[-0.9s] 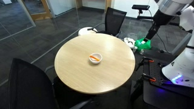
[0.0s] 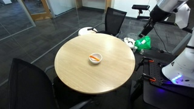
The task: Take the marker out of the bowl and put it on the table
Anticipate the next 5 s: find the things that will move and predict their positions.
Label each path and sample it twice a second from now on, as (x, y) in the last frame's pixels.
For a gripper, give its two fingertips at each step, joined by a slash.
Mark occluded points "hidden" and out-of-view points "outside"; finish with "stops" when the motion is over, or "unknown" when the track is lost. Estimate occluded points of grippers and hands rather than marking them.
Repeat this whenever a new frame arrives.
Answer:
gripper: (144, 28)/(140, 36) (131, 24)/(128, 32) (119, 26)/(116, 33) (111, 33)/(109, 40) (107, 38)/(106, 45) (107, 38)/(106, 45) (105, 43)/(104, 50) (101, 47)/(99, 53) (98, 48)/(96, 54) (96, 52)/(95, 56) (95, 53)/(95, 58)

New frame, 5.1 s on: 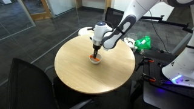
orange marker: (95, 58) (95, 58) (94, 58) (94, 58) (93, 53) (97, 45) (105, 44) (109, 46) (107, 49) (106, 51) (106, 53)
gripper: (95, 54)/(94, 58) (94, 54)/(93, 58) (93, 56)/(93, 60) (93, 57)/(93, 59) (91, 54)/(91, 55) (95, 44)/(95, 45) (105, 41)/(105, 42) (108, 44)/(107, 45) (106, 48)/(106, 49) (105, 50)/(105, 51) (106, 50)/(103, 52)

